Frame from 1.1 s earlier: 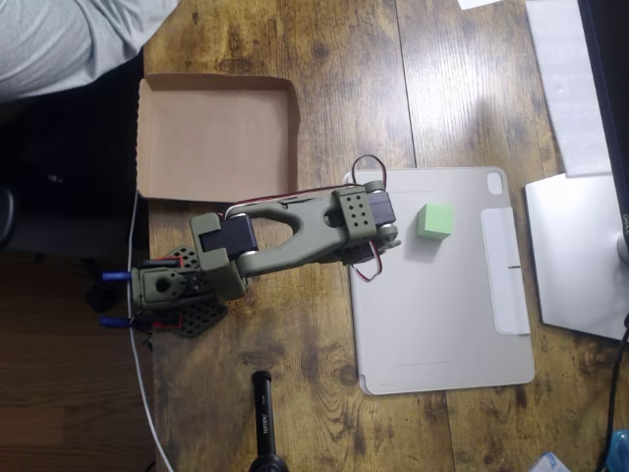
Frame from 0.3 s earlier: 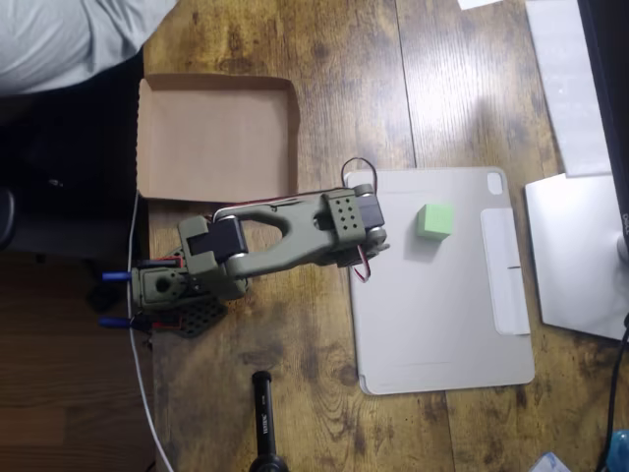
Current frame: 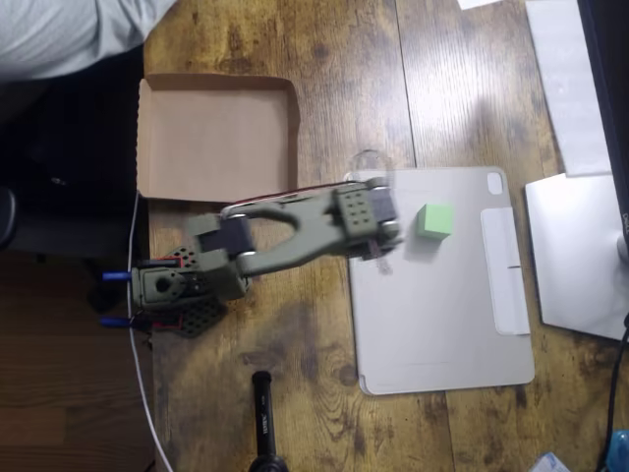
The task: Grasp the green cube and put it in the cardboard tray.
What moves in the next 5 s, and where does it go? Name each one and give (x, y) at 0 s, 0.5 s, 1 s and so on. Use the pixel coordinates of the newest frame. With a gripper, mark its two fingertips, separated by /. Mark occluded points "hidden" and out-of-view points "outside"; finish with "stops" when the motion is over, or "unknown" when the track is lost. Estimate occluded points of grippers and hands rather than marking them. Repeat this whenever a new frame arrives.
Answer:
green cube: (435, 221) (435, 221) (435, 221) hidden hidden (435, 221) (376, 173) (290, 155) (257, 167) hidden hidden
gripper: (323, 256)/(323, 256) (399, 227)/(399, 227) (405, 201)/(405, 201) (409, 224)/(435, 217) (406, 233)/(442, 223) (410, 238)/(420, 235) (363, 181)/(372, 175) (273, 171)/(283, 163) (237, 184)/(249, 164) (255, 186)/(273, 162) (283, 243)/(291, 241)

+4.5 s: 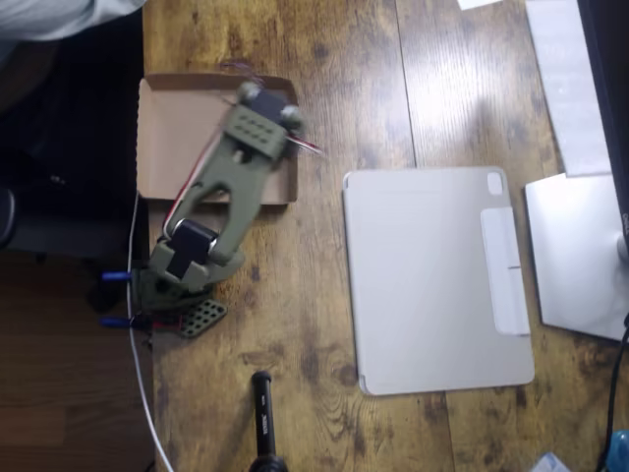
gripper: (255, 186)/(273, 162) (283, 243)/(291, 241) (295, 273)/(302, 273) (285, 267)/(291, 267) (284, 262)/(284, 262) stops

